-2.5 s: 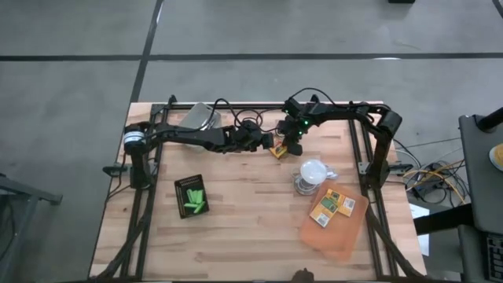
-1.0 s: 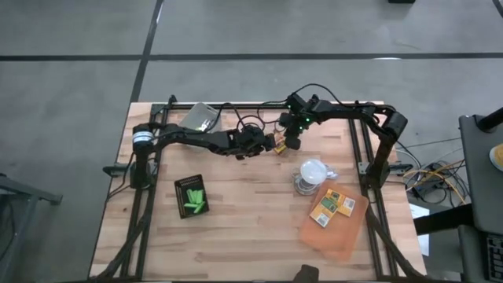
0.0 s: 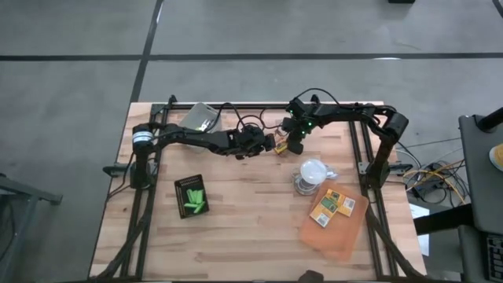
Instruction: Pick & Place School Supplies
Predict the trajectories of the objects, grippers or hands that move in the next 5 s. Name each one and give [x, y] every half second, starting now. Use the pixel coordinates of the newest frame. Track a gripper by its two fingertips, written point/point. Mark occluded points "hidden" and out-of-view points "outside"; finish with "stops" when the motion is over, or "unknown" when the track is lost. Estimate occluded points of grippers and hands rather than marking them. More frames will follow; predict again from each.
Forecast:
robot's left gripper: [264, 149]/[273, 145] [264, 149]/[273, 145] [266, 147]/[275, 143] [269, 148]/[278, 151] [267, 149]/[277, 149] [265, 145]/[275, 144] [269, 146]/[278, 145] [271, 142]/[280, 141] stops

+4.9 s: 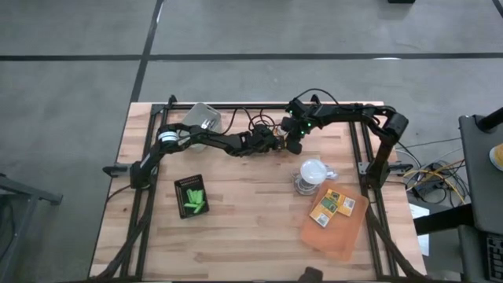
robot's left gripper: [275, 142]/[278, 142] [275, 143]/[278, 142] [278, 138]/[281, 138] [283, 129]/[285, 129] [283, 133]/[283, 133] [278, 136]/[281, 136] [278, 135]/[281, 135] [277, 135]/[282, 136] [276, 137]/[283, 137] [272, 135]/[278, 135] [271, 133]/[278, 135]
robot's right gripper: [286, 140]/[286, 140] [289, 124]/[289, 124] [300, 106]/[300, 106] [304, 103]/[304, 103] [300, 120]/[300, 120] [296, 139]/[296, 139] [296, 135]/[296, 135] [296, 135]/[296, 135] [291, 138]/[291, 138] [288, 138]/[288, 138] [287, 144]/[287, 144]

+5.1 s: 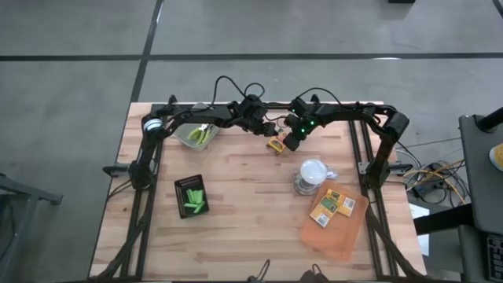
robot's left gripper: [271, 133]/[277, 134] [270, 136]/[276, 137] [269, 137]/[275, 139] [270, 137]/[276, 139] [270, 136]/[275, 141] [271, 138]/[276, 143] [271, 143]/[276, 147] [276, 147]/[281, 153] [276, 147]/[279, 150] stops

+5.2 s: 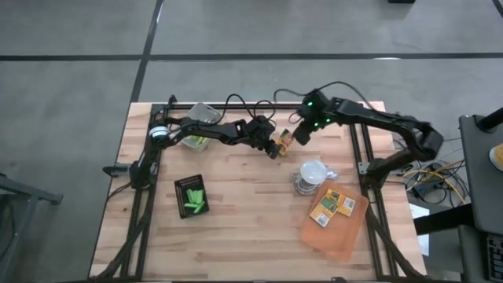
yellow crayon box: [284, 143] [286, 134] [287, 123] [288, 112] [300, 140] [307, 171] [315, 194] [320, 206] [323, 215] [323, 220] [322, 233]
robot's left gripper: [277, 147]/[278, 148] [281, 140]/[282, 141] [293, 118]/[294, 119] [283, 104]/[284, 106] [290, 143]/[290, 145] [297, 170]/[297, 172] [304, 198]/[304, 200] [309, 218]/[309, 220] [318, 221]/[318, 223] [315, 219]/[316, 224] [315, 210]/[317, 215]
robot's right gripper: [296, 131]/[296, 131] [310, 110]/[310, 110] [313, 104]/[313, 104] [325, 93]/[325, 93] [329, 96]/[329, 96] [330, 98]/[330, 98] [328, 101]/[328, 101] [328, 114]/[328, 114] [328, 118]/[328, 118] stops

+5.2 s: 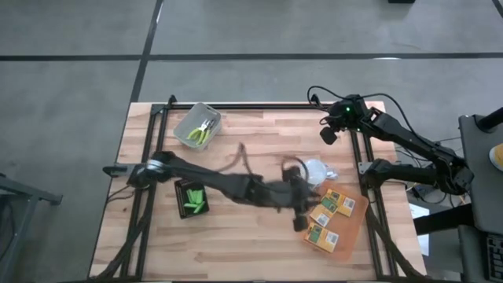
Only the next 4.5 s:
robot's left gripper: [321, 199]/[322, 205] [282, 161]/[283, 168] [266, 153]/[268, 159] [240, 153]/[241, 158] [211, 152]/[212, 158] [206, 171]/[206, 176] [205, 173]/[205, 177] stops
robot's right gripper: [325, 119]/[325, 119] [312, 124]/[312, 124] [320, 147]/[320, 147] [304, 172]/[304, 172] [303, 169]/[303, 169] [309, 165]/[309, 165] [330, 171]/[330, 171] [336, 172]/[336, 172] [335, 176]/[335, 176] [331, 177]/[331, 177]

